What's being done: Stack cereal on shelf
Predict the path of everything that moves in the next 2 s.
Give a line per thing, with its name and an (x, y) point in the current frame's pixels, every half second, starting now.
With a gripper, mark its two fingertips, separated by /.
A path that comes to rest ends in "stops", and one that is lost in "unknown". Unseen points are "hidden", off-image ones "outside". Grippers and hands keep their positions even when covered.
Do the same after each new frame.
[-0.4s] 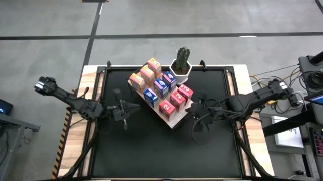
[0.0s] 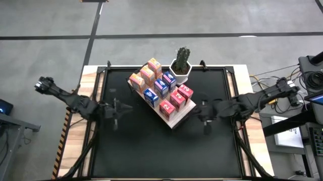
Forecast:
left gripper: (133, 107)/(133, 109) (124, 109)/(124, 111) (123, 110)/(123, 113) (123, 112)/(123, 114) (124, 113)/(124, 115)
right gripper: (189, 113)/(189, 111) (204, 111)/(204, 109) (209, 110)/(209, 108) (210, 109)/(210, 107) (211, 109)/(212, 107)

